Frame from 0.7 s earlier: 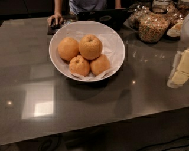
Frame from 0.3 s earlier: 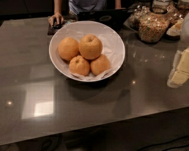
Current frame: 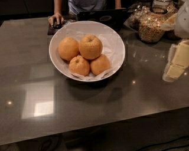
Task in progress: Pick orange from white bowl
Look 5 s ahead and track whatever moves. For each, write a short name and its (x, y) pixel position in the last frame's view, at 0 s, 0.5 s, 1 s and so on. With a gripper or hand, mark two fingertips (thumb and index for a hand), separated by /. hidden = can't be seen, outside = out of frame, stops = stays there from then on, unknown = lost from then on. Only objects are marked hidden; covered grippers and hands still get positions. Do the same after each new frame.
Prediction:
robot gripper: (167, 80)/(161, 28) (157, 70)/(146, 20) (146, 61)/(135, 12) (134, 52)/(125, 4) (118, 48)/(109, 4) (102, 48)/(94, 8) (95, 51)/(91, 16) (92, 55)/(90, 24) (91, 56)/(89, 26) (90, 56)/(89, 29) (90, 57)/(89, 33)
human hand on the left: (62, 23)/(58, 24) (62, 23)/(58, 24) (62, 23)/(58, 24) (63, 23)/(59, 24) (62, 23)/(59, 24) (62, 23)/(59, 24) (61, 23)/(56, 23) (61, 20)/(54, 18) outside outside outside

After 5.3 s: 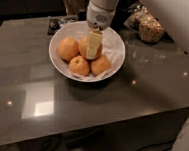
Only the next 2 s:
large orange: (91, 47) (91, 47) (91, 47) (90, 41) (91, 35)
robot gripper: (90, 58)/(89, 35) (90, 58)/(89, 37) (90, 58)/(89, 38) (89, 53)/(89, 32) (90, 49)/(89, 24)

